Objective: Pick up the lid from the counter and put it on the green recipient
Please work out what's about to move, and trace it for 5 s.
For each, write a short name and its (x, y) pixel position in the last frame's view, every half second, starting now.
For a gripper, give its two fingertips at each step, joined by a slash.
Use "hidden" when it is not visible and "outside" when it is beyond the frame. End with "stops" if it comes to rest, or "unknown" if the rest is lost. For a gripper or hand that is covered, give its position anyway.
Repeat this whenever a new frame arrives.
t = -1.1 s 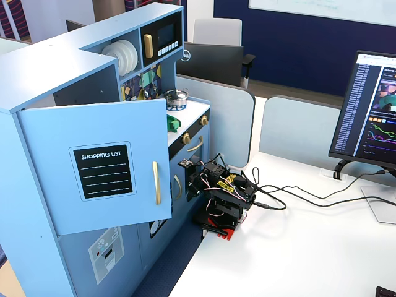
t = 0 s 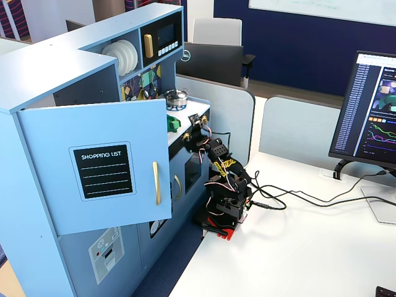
green toy pot: (170, 123) (170, 123) (170, 123) (170, 123) (169, 122) (164, 109) hidden hidden hidden hidden hidden
black robot gripper: (184, 147)/(187, 149) (177, 138)/(184, 140) (170, 128)/(181, 132) (168, 126)/(178, 128) (170, 126)/(175, 128) (166, 113)/(170, 114) (156, 114)/(160, 115) (149, 123)/(153, 123) (148, 125)/(152, 125) (146, 126)/(152, 124) (145, 124)/(153, 121)

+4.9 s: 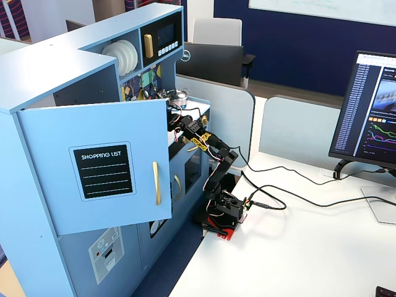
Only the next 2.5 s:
black robot gripper: (144, 127)/(152, 124) (150, 112)/(157, 111) (166, 149)/(170, 148) (182, 190)/(184, 191) (186, 200)/(188, 201) (187, 200)/(189, 202)

